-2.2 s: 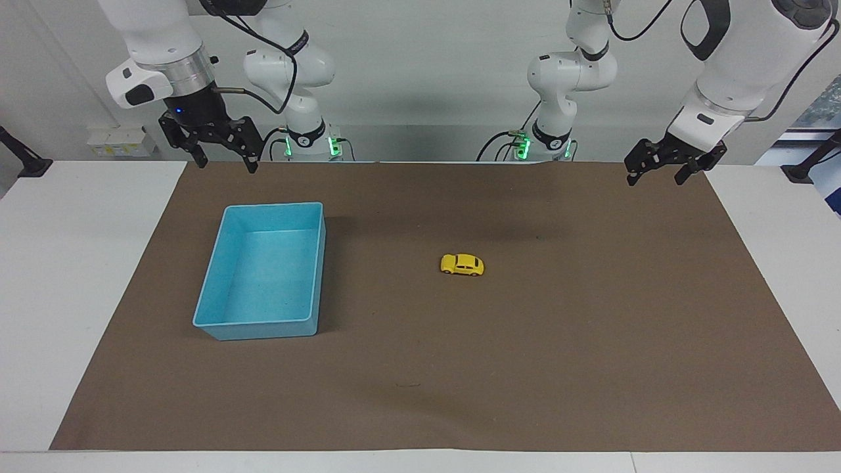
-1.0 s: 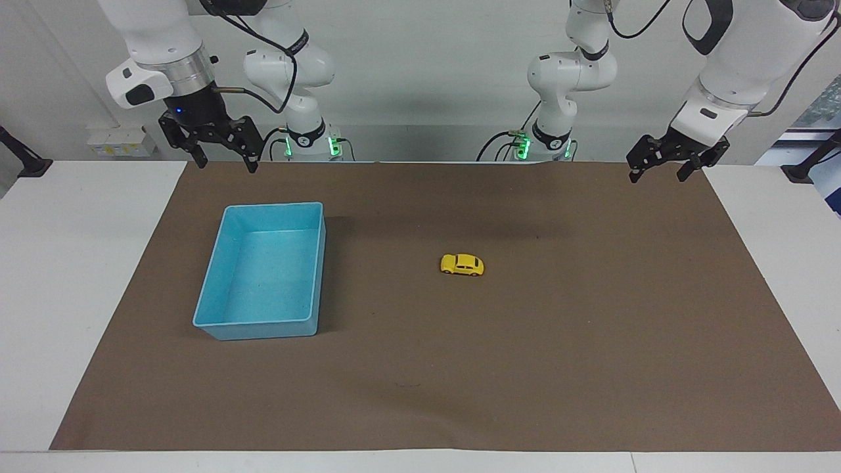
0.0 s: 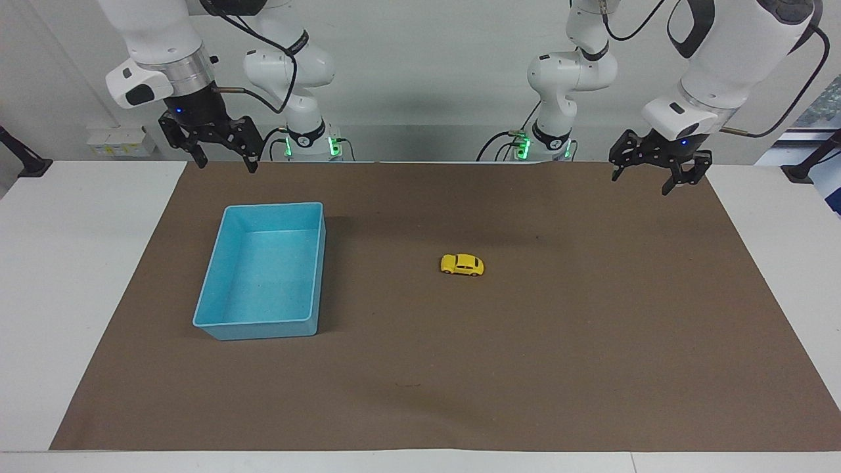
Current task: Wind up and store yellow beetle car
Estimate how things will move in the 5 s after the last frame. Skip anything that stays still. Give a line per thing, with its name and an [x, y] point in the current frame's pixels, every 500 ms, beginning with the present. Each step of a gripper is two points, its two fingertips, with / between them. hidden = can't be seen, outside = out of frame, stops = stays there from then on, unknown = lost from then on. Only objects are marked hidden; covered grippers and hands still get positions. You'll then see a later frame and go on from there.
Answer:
yellow beetle toy car: [461, 264] [461, 264] [461, 264] [461, 264] [461, 264] [461, 264] [461, 264] [462, 265] [464, 267] [468, 268] [478, 270]
robot's left gripper: [618, 177]/[665, 189] [593, 191]/[634, 215] [561, 212]/[590, 244] [518, 241]/[535, 275] [481, 246]/[490, 278] [467, 254]/[473, 284] [462, 255]/[468, 281] [463, 257]/[467, 277] [465, 259]/[468, 273] [467, 259]/[470, 273] [477, 261]/[480, 275]

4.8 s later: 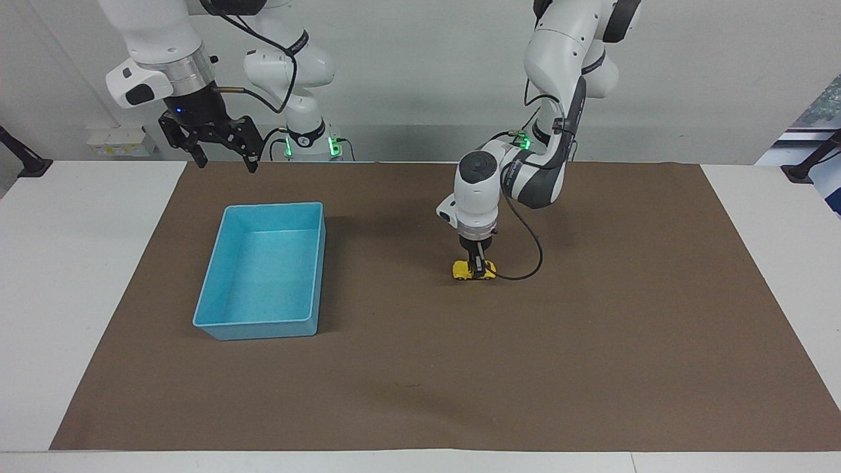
yellow beetle toy car: [473, 269] [490, 271] [512, 271] [528, 272] [496, 268] [371, 257] [356, 251] stops
robot's left gripper: [474, 261]/[477, 275] [490, 262]/[493, 276] [512, 262]/[516, 276] [539, 264]/[542, 278] [549, 249]/[563, 279] [571, 256]/[609, 273] [628, 243]/[671, 243] [647, 198]/[693, 196] [647, 188]/[694, 186] [641, 190]/[687, 191] [643, 190]/[689, 191]

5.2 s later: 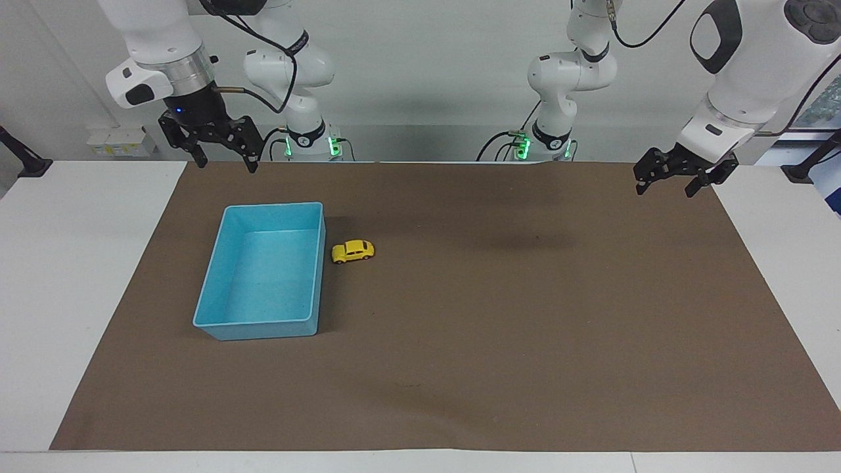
robot's right gripper: [205, 164]/[252, 169] [205, 164]/[252, 169] [200, 164]/[246, 169] [215, 172]/[266, 162] [254, 198]/[293, 172] [289, 227]/[316, 197] [334, 257]/[351, 225] [340, 279]/[350, 248] [356, 267]/[361, 237] [356, 255]/[359, 227] [354, 256]/[356, 230]

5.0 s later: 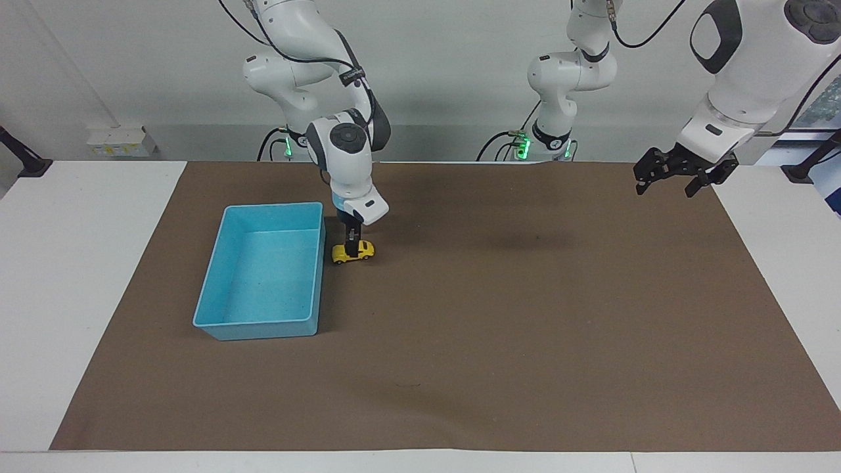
yellow beetle toy car: [352, 251] [354, 251] [353, 250] [331, 241] [277, 246] [270, 256] [275, 266] [279, 273] stops
robot's right gripper: [354, 255]/[356, 230] [355, 255]/[356, 242] [357, 255]/[358, 242] [342, 240]/[345, 226] [275, 250]/[278, 235] [271, 261]/[275, 247] [276, 272]/[279, 258] [278, 279]/[284, 258] [278, 265]/[291, 233] [243, 252]/[261, 220] [211, 218]/[249, 193]

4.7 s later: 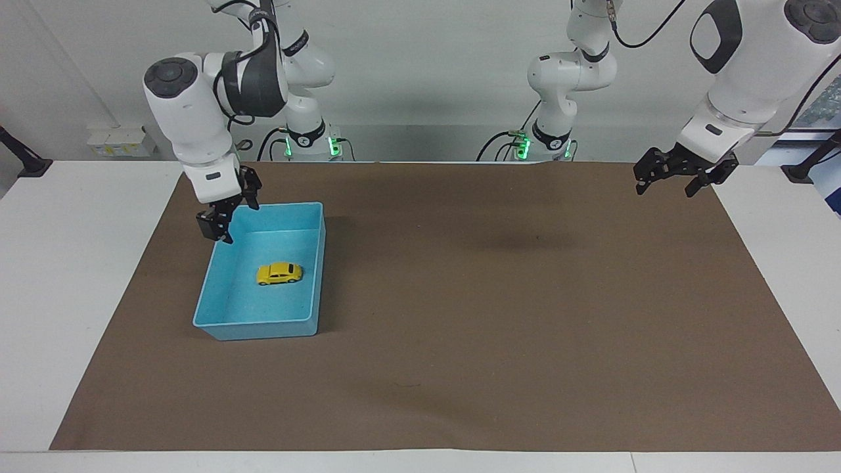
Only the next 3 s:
robot's right gripper: [229, 240]/[253, 209] [208, 208]/[252, 187] [212, 179]/[262, 172] [221, 170]/[269, 167] [220, 169]/[268, 166] [209, 169]/[257, 167] [210, 169]/[258, 167]

